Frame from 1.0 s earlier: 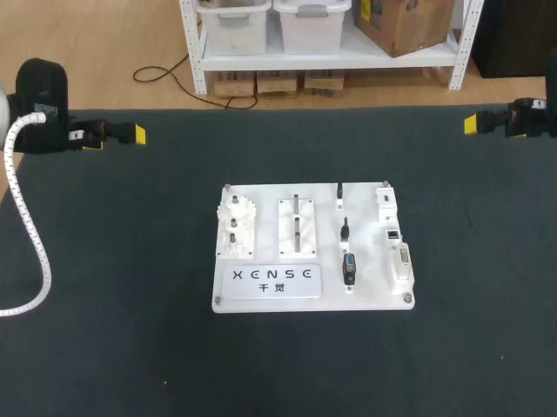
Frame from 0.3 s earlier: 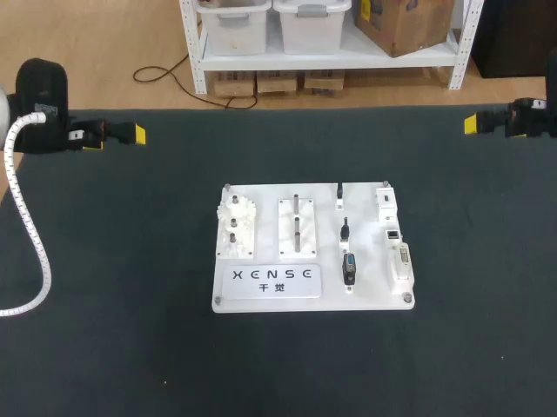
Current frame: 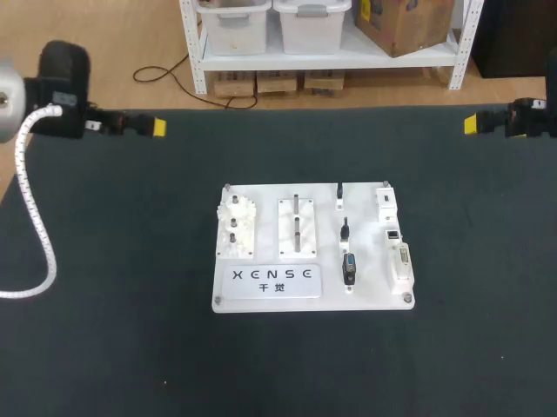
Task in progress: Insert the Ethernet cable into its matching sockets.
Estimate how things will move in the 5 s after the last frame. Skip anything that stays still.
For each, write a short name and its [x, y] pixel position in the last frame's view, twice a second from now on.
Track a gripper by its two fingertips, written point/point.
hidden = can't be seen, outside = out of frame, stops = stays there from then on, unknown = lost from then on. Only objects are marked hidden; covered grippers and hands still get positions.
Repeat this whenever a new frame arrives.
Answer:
black Ethernet cable plug: [345, 231] [345, 231] [345, 231] [345, 231] [345, 231] [345, 231] [345, 231] [345, 231] [345, 231] [346, 231] [360, 223]
robot's left gripper: [121, 123]/[161, 129] [205, 132]/[230, 157] [249, 157]/[252, 197] [257, 181]/[261, 224] [264, 192]/[269, 233] stops
robot's right gripper: [468, 129]/[506, 132] [468, 129]/[506, 132] [468, 129]/[506, 132] [468, 129]/[506, 132] [468, 129]/[506, 132] [447, 140]/[486, 142] [352, 173]/[400, 175] [332, 216]/[385, 215] [329, 232]/[379, 227] [340, 233]/[358, 231] [344, 227]/[351, 226]

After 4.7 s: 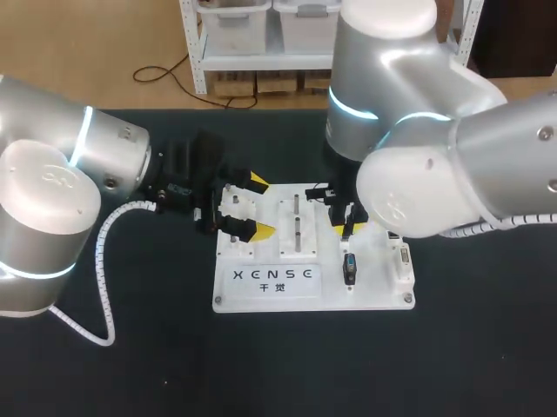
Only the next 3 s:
black Ethernet cable plug: [347, 230] [369, 218] [387, 212] [395, 217] [397, 220] [397, 223] [397, 226]
robot's right gripper: [343, 232]/[351, 231] [352, 218]/[360, 217] [385, 216]/[392, 216] [389, 223]/[397, 222] [391, 224]/[399, 223] [393, 225]/[401, 224] [392, 230]/[399, 229]

